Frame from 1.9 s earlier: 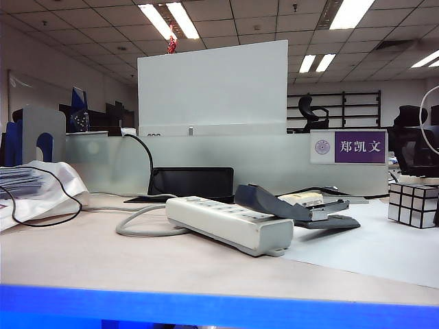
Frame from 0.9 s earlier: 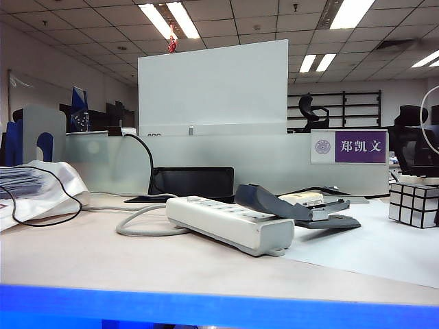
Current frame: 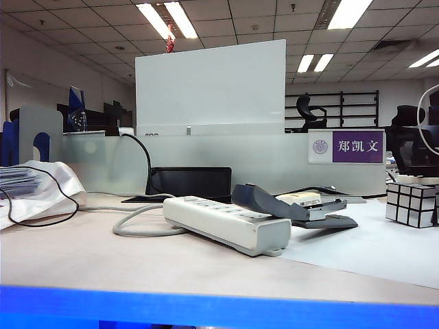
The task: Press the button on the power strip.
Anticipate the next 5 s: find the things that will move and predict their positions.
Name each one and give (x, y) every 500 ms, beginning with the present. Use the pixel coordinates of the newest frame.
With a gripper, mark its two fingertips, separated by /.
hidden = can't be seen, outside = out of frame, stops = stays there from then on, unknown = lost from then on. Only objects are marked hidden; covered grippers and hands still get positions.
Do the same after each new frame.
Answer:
robot's left gripper: outside outside (161, 130)/(161, 130) (195, 174)/(195, 174) (196, 195)/(196, 195) (194, 200)/(194, 200) (194, 208)/(194, 208) (207, 150)/(207, 150) (191, 142)/(191, 142) (125, 98)/(125, 98) outside
robot's right gripper: (432, 104)/(432, 104) (430, 78)/(430, 78) (429, 76)/(429, 76) (429, 80)/(429, 80) (429, 81)/(429, 81) (429, 81)/(429, 81) (429, 81)/(429, 81) (429, 81)/(429, 81) (429, 54)/(429, 54) (435, 22)/(435, 22) outside

